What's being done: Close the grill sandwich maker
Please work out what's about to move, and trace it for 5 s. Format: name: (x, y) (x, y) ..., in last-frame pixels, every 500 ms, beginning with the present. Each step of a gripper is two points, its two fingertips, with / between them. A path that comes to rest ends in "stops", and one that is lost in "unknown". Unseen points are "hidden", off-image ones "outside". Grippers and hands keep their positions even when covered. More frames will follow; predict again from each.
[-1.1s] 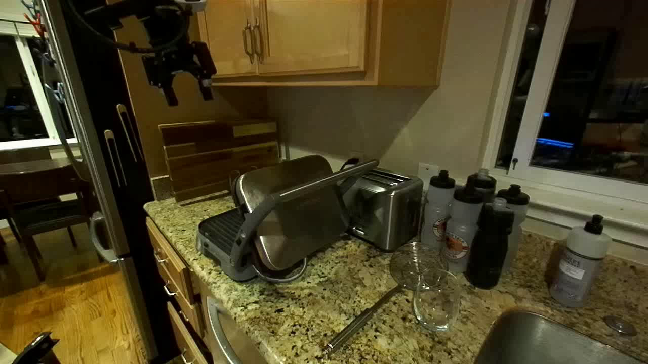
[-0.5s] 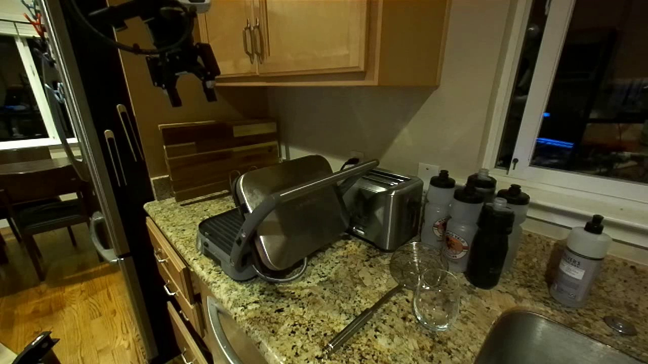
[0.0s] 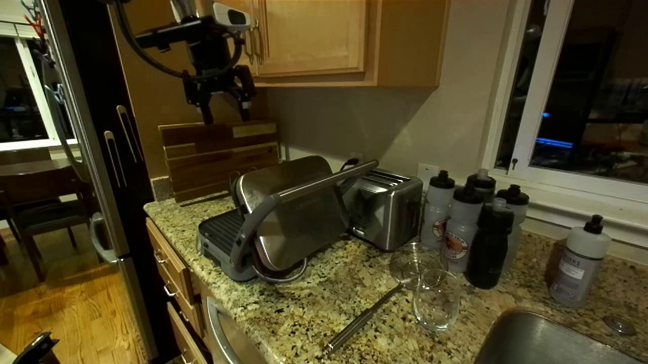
stainless steel grill sandwich maker: (281, 218) (281, 218) (281, 218) (281, 218) (281, 218) (281, 218) (281, 218) (281, 218) (279, 217) (273, 213) (267, 210)
black robot gripper: (209, 123)/(246, 119) (230, 139)/(271, 133) (235, 142)/(275, 136) (274, 161)/(315, 160) (294, 173)/(330, 176) (304, 181)/(332, 189) (315, 189)/(335, 201) (325, 192)/(334, 199) (319, 185)/(326, 190) (296, 167)/(302, 170) (273, 154)/(278, 157)

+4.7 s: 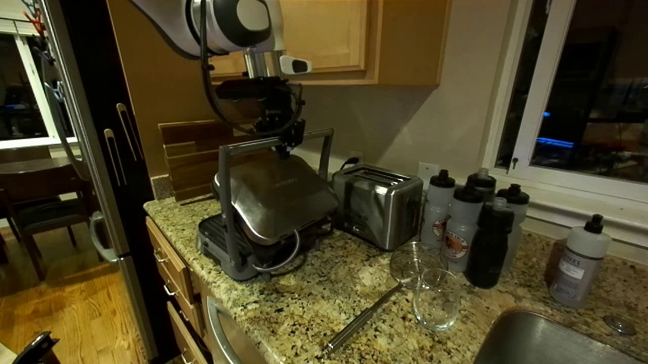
stainless steel grill sandwich maker: (268, 210) (265, 210) (265, 211) (263, 213) (259, 217) (256, 221) (254, 223) stops
black robot gripper: (280, 156)/(286, 159) (267, 153)/(272, 156) (263, 153)/(268, 156) (255, 155)/(259, 158) (238, 163)/(242, 166) (229, 176)/(233, 179) (227, 185)/(231, 188) (227, 187)/(231, 190) (230, 188)/(234, 191) (235, 187)/(242, 190) (228, 179)/(244, 184)

